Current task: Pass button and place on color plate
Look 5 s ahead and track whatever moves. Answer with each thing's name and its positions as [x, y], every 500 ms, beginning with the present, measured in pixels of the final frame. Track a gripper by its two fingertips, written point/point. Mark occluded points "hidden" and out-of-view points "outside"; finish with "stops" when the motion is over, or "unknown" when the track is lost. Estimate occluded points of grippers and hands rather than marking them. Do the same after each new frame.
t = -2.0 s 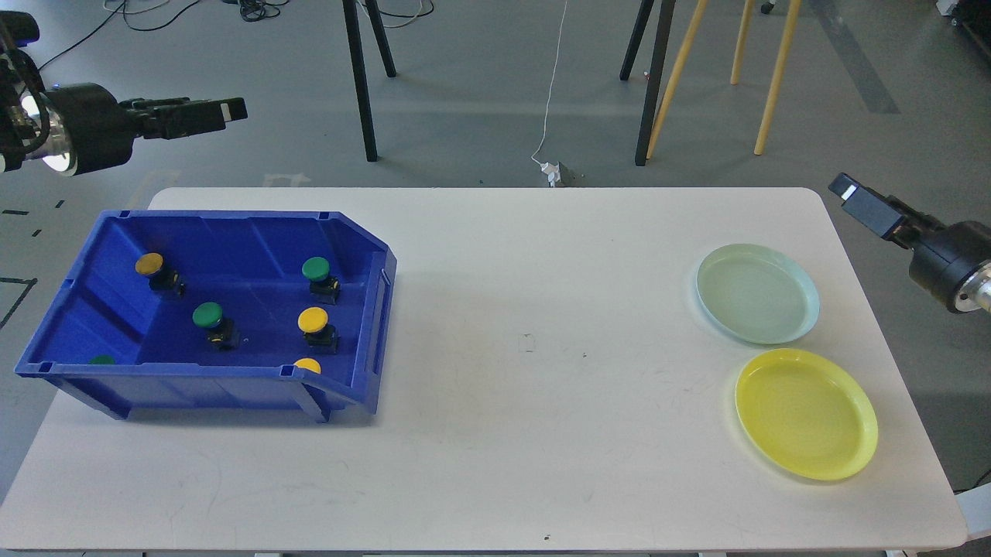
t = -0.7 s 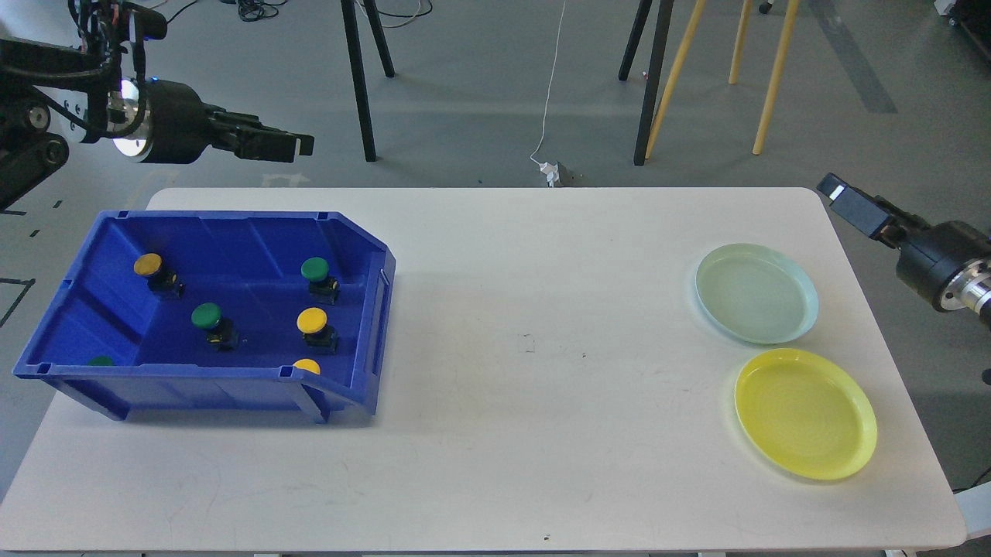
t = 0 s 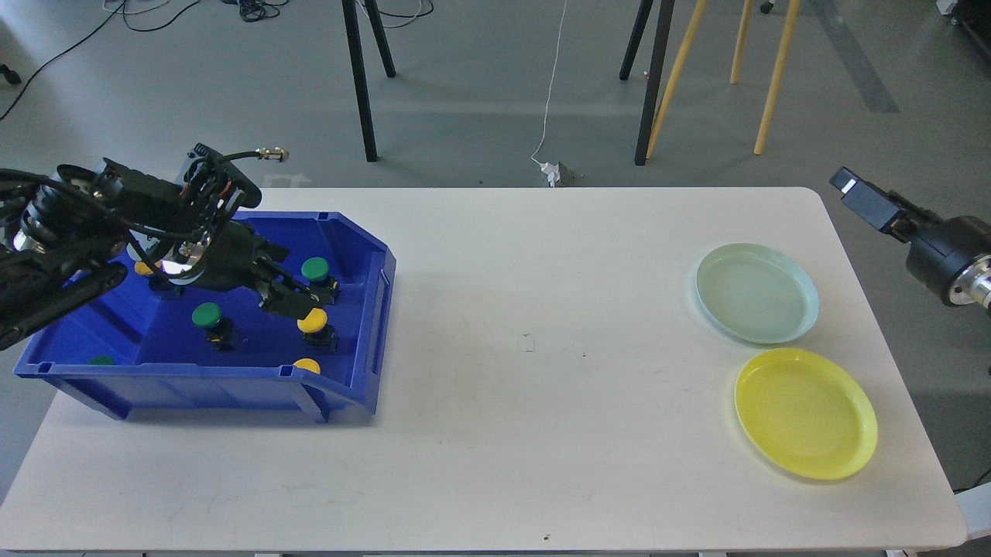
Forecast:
yellow push button: [319, 330] [319, 330] [320, 329] [322, 328] [284, 279] [392, 202] [512, 93] [563, 111] [576, 111] [589, 114] [594, 116]
robot's left gripper: [315, 297]/[276, 257] [319, 326]/[280, 295] [325, 329]/[297, 309] [316, 325]/[304, 316] [280, 274]/[267, 264] [381, 191]/[368, 181] [500, 84]/[486, 75] [552, 109]/[537, 99] [559, 106]/[543, 95] [573, 106]/[557, 95] [578, 108]/[562, 97]
robot's right gripper: [840, 177]/[884, 199] [841, 180]/[885, 202] [841, 181]/[885, 203] [843, 180]/[888, 202] [823, 186]/[867, 209] [770, 172]/[808, 194] [620, 141]/[657, 155] [577, 150]/[614, 163] [561, 162]/[598, 174] [549, 175]/[585, 188] [571, 156]/[597, 184]

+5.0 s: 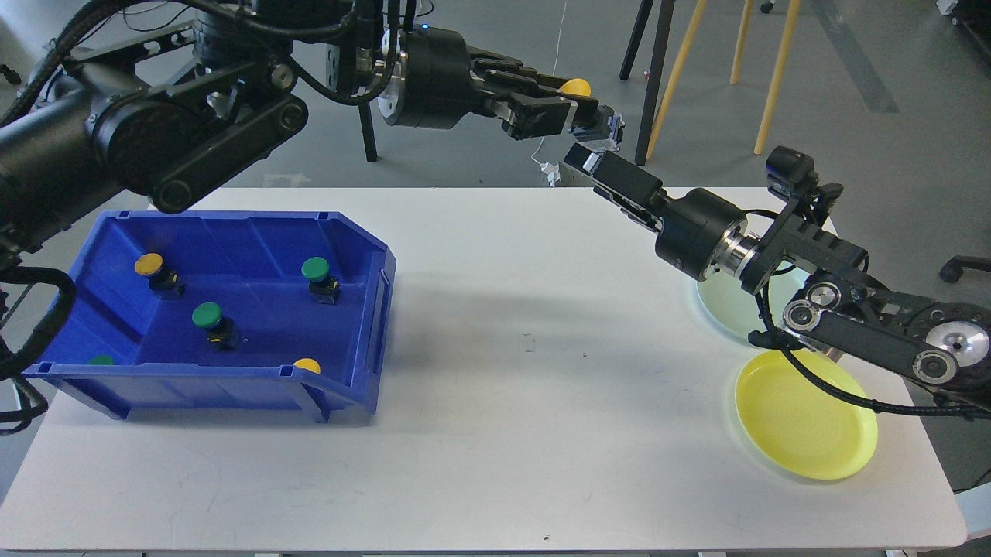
yellow push button: [595, 116] [596, 118] [608, 116] [581, 82] [571, 54] [580, 83] [564, 144] [569, 191] [620, 210] [630, 221] [632, 223]
robot's left gripper: [577, 108]/[561, 96] [579, 110]/[562, 98] [594, 109]/[577, 97] [566, 78]/[548, 69] [545, 37]/[528, 37] [561, 74]/[543, 69] [553, 135]/[535, 123] [554, 187]/[538, 171] [607, 196]/[590, 177] [624, 215]/[607, 195] [624, 214]/[607, 193]
robot's right gripper: [571, 154]/[597, 183] [579, 151]/[604, 179] [577, 150]/[597, 177] [586, 129]/[600, 155] [603, 96]/[612, 127] [572, 166]/[592, 177] [569, 231]/[599, 201] [592, 245]/[623, 209] [595, 248]/[627, 210] [596, 240]/[613, 220] [604, 238]/[604, 238]

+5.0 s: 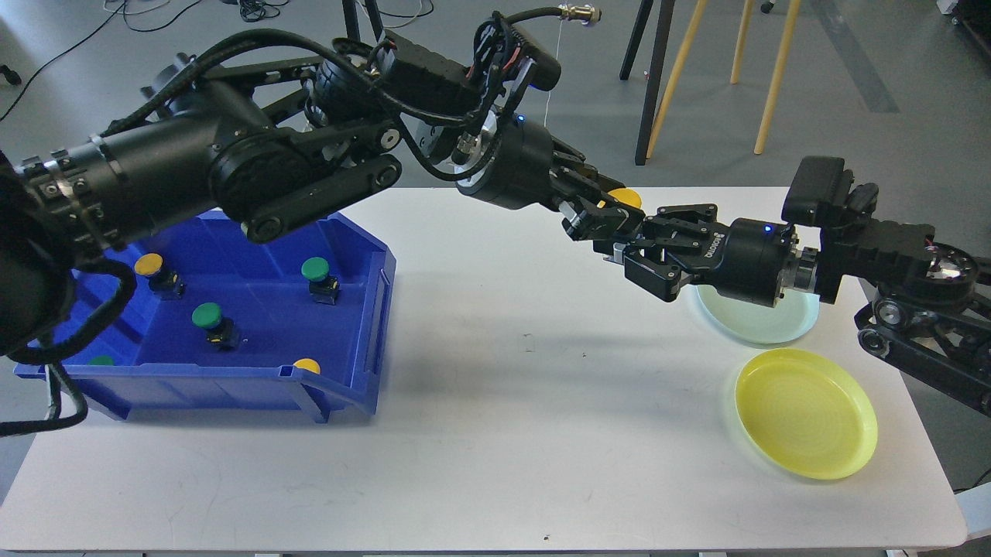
yellow push button: [632, 223] [650, 223] [812, 254] [835, 362] [775, 397] [765, 401] stops
robot's left gripper: [624, 214]/[607, 193] [635, 196]/[592, 153] [554, 79]/[503, 65] [535, 28]/[482, 25] [514, 13]/[464, 12] [447, 134]/[404, 121] [340, 285]/[301, 267] [353, 286]/[312, 276] [344, 283]/[303, 274] [350, 276]/[307, 267] [332, 273]/[289, 265]
robot's right gripper: [604, 238]/[604, 238] [629, 234]/[629, 234] [788, 257]/[789, 257] [821, 379]/[830, 378] [787, 377]/[822, 373] [862, 142]/[895, 150] [928, 4]/[965, 17] outside [867, 79]/[904, 85] [824, 199]/[860, 203] [819, 200]/[854, 204]

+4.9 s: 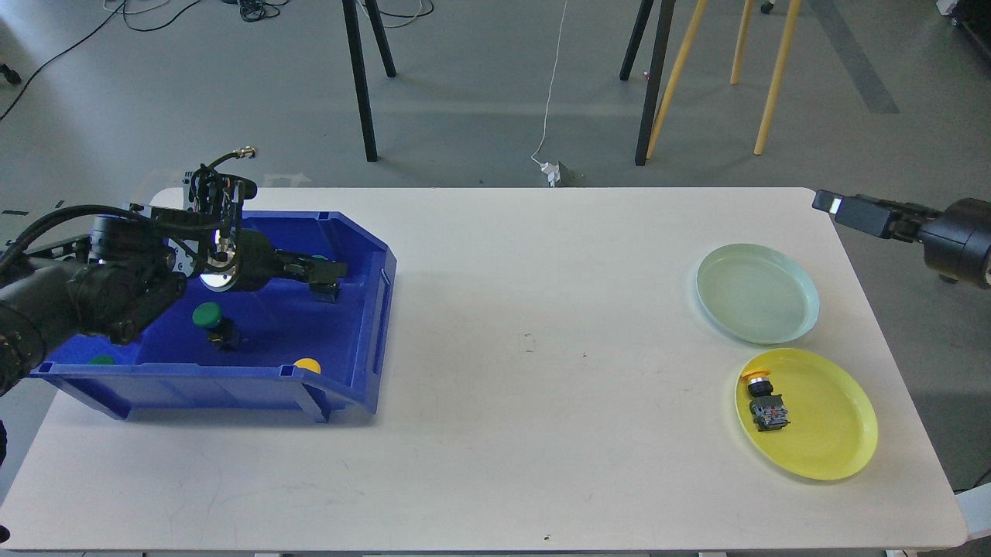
green push button: [320, 280] [334, 282] [342, 285] [337, 295] [327, 302] stops
green push button: [215, 325] [215, 325] [215, 325] [215, 325] [215, 325] [215, 325] [204, 325] [221, 309] [278, 258] [382, 146] [457, 126]
robot's left gripper: [334, 271]/[290, 263] [348, 282]/[306, 275] [355, 283]/[320, 276] [303, 275]/[264, 269] [254, 298]/[213, 293] [229, 314]/[186, 305] [202, 320]/[167, 311] [200, 308]/[176, 303] [234, 257]/[213, 251] [380, 111]/[359, 100] [458, 112]/[437, 99]
robot's right gripper: [820, 200]/[855, 204] [809, 201]/[843, 205] [811, 199]/[846, 203] [809, 193]/[844, 197] [800, 188]/[834, 192] [800, 183]/[834, 187] [799, 183]/[833, 187] [798, 180]/[831, 184] [763, 176]/[795, 179] [610, 127]/[640, 111] [523, 179]/[550, 143]

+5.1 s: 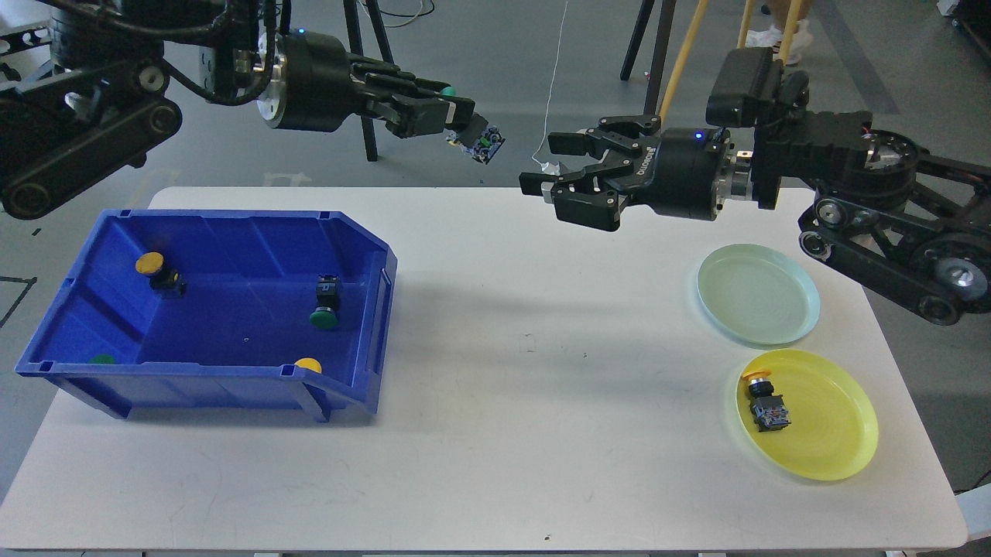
green push button: [468, 125] [502, 150] [547, 150] [558, 150] [565, 145] [576, 144] [726, 190] [786, 241] [803, 276] [788, 278] [779, 304]
robot's left gripper: [458, 111]/[437, 98] [489, 135]/[469, 119] [537, 136]/[516, 118] [545, 138]/[524, 119] [540, 135]/[518, 117] [524, 128]/[480, 94] [421, 130]/[376, 110] [376, 90]/[330, 80] [368, 84]/[322, 75] [368, 81]/[323, 74] [359, 58]/[314, 55]
robot's right gripper: [524, 182]/[551, 144] [526, 186]/[552, 149] [517, 179]/[537, 150] [526, 175]/[526, 175] [536, 171]/[536, 171] [553, 172]/[553, 172] [702, 210]/[702, 210] [793, 279]/[793, 279] [779, 294]/[786, 294] [759, 273]/[795, 277] [781, 210]/[827, 225]

